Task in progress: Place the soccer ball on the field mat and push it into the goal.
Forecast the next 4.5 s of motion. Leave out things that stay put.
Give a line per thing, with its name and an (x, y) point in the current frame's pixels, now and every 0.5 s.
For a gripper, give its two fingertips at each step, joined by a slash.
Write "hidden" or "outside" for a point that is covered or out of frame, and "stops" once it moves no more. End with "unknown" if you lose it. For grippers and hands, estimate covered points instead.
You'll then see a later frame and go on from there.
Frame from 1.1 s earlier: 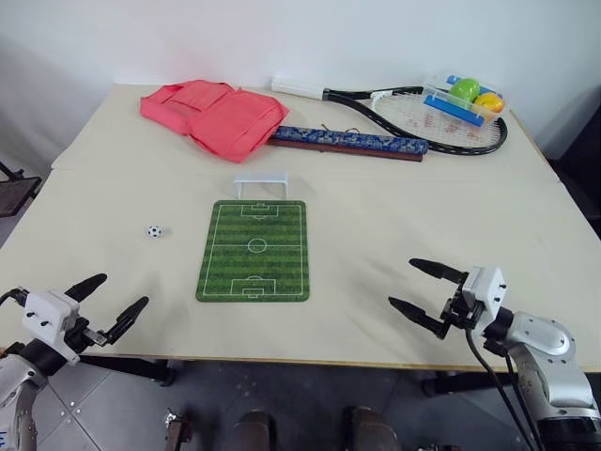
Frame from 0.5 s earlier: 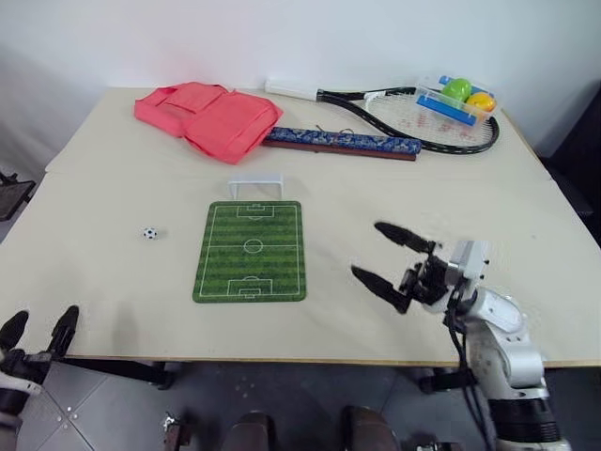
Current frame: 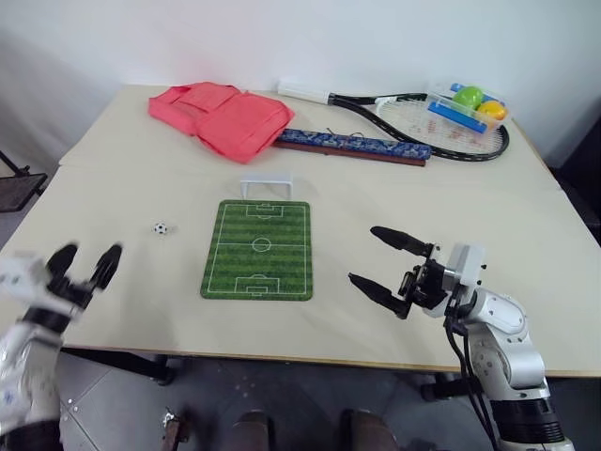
small soccer ball: (161, 228) (148, 234) (150, 232) (188, 234) (255, 290) (255, 284) stops
left gripper: (75, 244)/(119, 245) (117, 223)/(149, 228) (147, 226)/(165, 230) (192, 227)/(201, 237) (261, 282)/(263, 299) (262, 275)/(265, 294) (263, 266)/(267, 296) (243, 282)/(247, 311) (225, 307)/(229, 325) (254, 294)/(259, 302)
right gripper: (370, 229)/(348, 274) (374, 235)/(351, 278) (378, 239)/(354, 281) (383, 250)/(362, 295) (384, 278)/(373, 331) (381, 279)/(369, 331) (378, 279)/(365, 330) (374, 277)/(362, 329) (377, 273)/(365, 324) (388, 271)/(372, 320)

